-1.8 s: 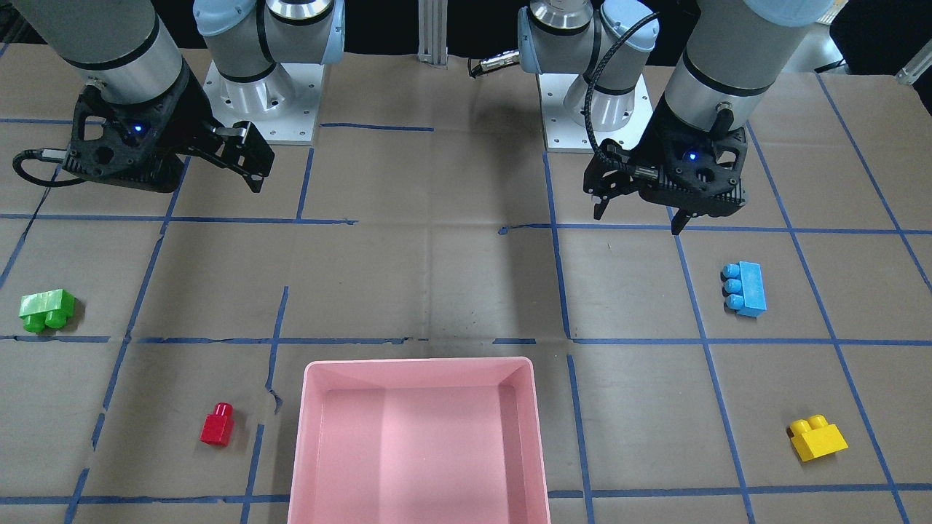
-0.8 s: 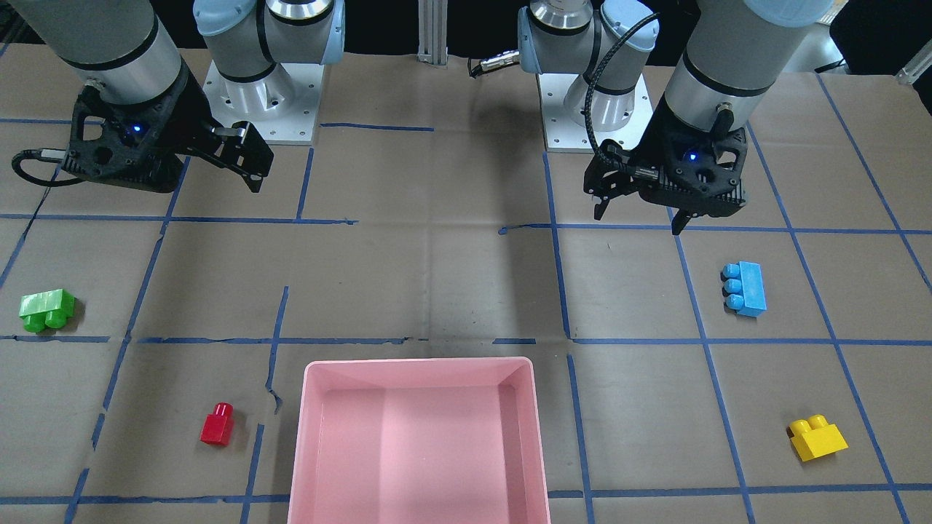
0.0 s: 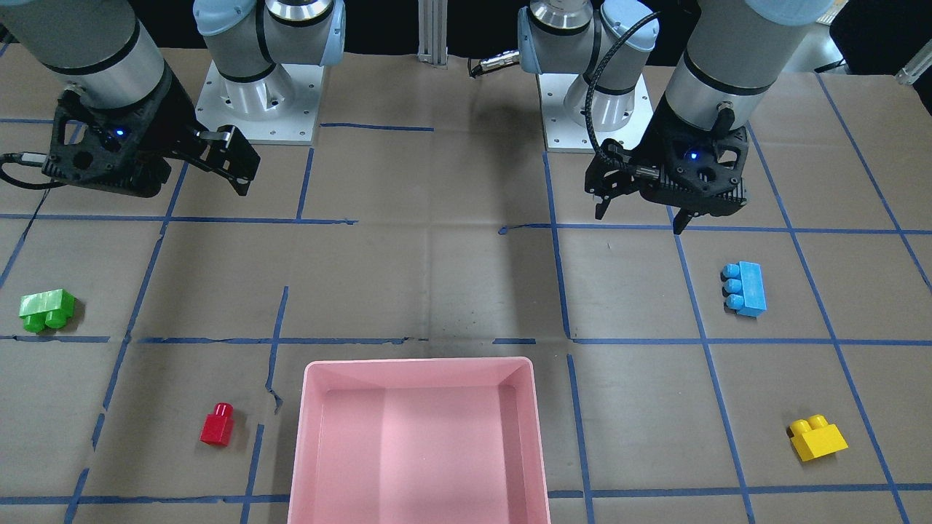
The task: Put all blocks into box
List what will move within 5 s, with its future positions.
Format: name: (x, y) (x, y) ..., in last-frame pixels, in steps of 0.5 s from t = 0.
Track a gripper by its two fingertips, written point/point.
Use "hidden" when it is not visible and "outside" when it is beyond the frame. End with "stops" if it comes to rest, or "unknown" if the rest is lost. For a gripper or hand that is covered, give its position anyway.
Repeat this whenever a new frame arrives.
blue block: (744, 288) (744, 288) (744, 288) (744, 288) (744, 288) (745, 290) (746, 293) (747, 295) (758, 300) (756, 308) (719, 328)
green block: (47, 310) (47, 310) (47, 310) (47, 310) (47, 310) (47, 310) (47, 310) (47, 310) (36, 308) (24, 297) (9, 259)
robot's left gripper: (670, 230)/(600, 216) (691, 238)/(622, 227) (780, 261)/(718, 257) (825, 283)/(770, 273) (791, 285)/(743, 273) (773, 283)/(729, 272) (765, 290)/(722, 279) (758, 293)/(720, 284) (750, 293)/(730, 288) (749, 296)/(741, 294) (717, 310)/(709, 308)
robot's right gripper: (238, 192)/(166, 181) (136, 200)/(62, 193) (34, 209)/outside outside outside (27, 293)/outside (66, 304)/(9, 315) (74, 306)/(21, 315) (70, 307)/(31, 313) (50, 295)/(8, 299) (28, 261)/outside

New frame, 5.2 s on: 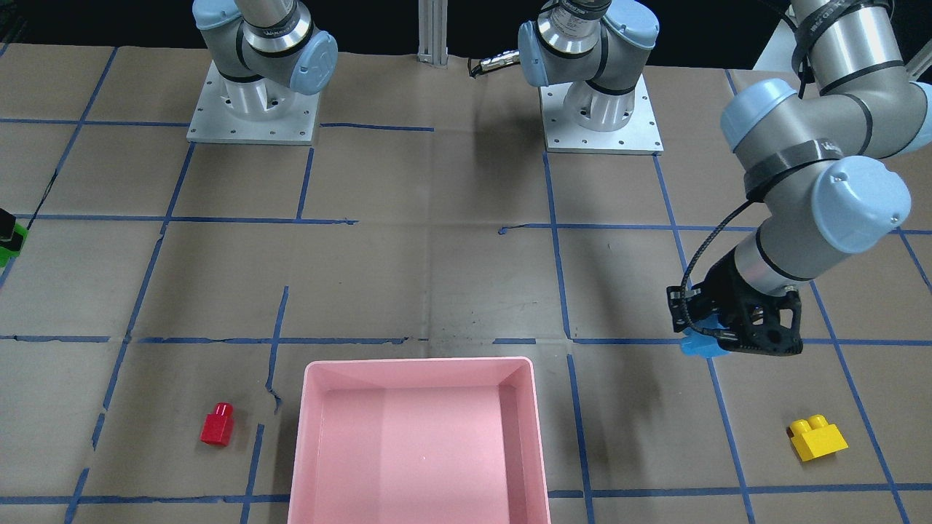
blue block: (703, 336) (618, 379) (533, 422) (472, 451) (463, 451) (453, 451) (453, 451) (454, 453) (462, 453) stops
green block: (3, 243) (4, 243) (5, 242) (40, 253) (148, 290) (256, 327) (363, 358) (389, 429) (369, 461) (351, 464) (351, 464)
robot's left gripper: (687, 326)/(678, 325) (574, 377)/(564, 377) (489, 427)/(476, 427) (501, 422)/(456, 423) (596, 412)/(533, 412) (702, 402)/(641, 392) (791, 398)/(732, 370) (843, 427)/(785, 389) (851, 450)/(800, 408) stops
robot's right gripper: (21, 248)/outside (22, 236)/outside (24, 238)/outside (31, 247)/outside (125, 290)/(74, 286) (287, 325)/(240, 316) (400, 365)/(354, 357) (421, 433)/(373, 430) (425, 442)/(359, 438) (350, 442)/(278, 439) (226, 420)/(149, 422)

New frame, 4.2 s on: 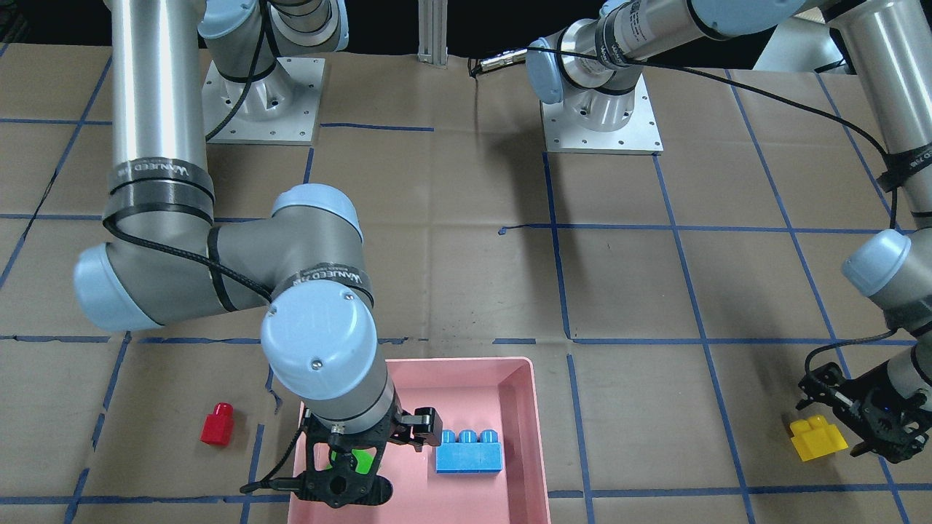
yellow block: (817, 438) (817, 438) (817, 438) (817, 438) (817, 438) (816, 440) (762, 443) (707, 446) (645, 446) (574, 435) (533, 424)
red block: (217, 425) (217, 425) (217, 425) (217, 425) (217, 425) (217, 425) (208, 424) (199, 424) (187, 412) (179, 376) (205, 356)
robot's left gripper: (849, 450)/(799, 408) (851, 450)/(804, 408) (846, 454)/(800, 412) (838, 453)/(796, 414) (831, 454)/(793, 417) (827, 451)/(796, 422) (823, 448)/(790, 419) (761, 454)/(723, 425) (653, 444)/(611, 428) (549, 431)/(506, 426) (520, 420)/(468, 413)
robot's right gripper: (408, 441)/(340, 436) (300, 440)/(225, 440) (209, 390)/(135, 394) (212, 373)/(144, 375) (227, 408)/(164, 405) (246, 422)/(189, 418) (247, 423)/(198, 420) (230, 423)/(209, 422) (206, 405)/(181, 404) (192, 342)/(165, 342) (191, 319)/(164, 319)

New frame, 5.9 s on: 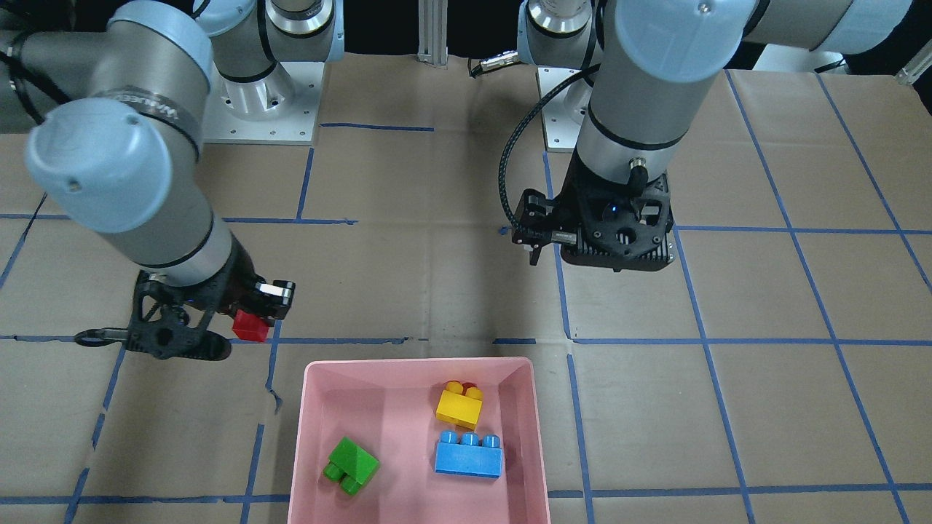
red block: (252, 322) (305, 364) (359, 407) (381, 433) (388, 449) (394, 465) stops
robot's left gripper: (607, 273)/(533, 266) (625, 218)/(553, 214) (642, 204)/(573, 203) (654, 195)/(583, 195) stops
robot's right gripper: (268, 319)/(242, 316) (370, 367)/(347, 363) (387, 411)/(361, 407) (394, 412)/(330, 402) (390, 398)/(324, 388) (390, 398)/(323, 388) (362, 373)/(293, 363) (277, 282)/(202, 278) (244, 198)/(170, 192) (277, 193)/(206, 183) (264, 197)/(191, 191)

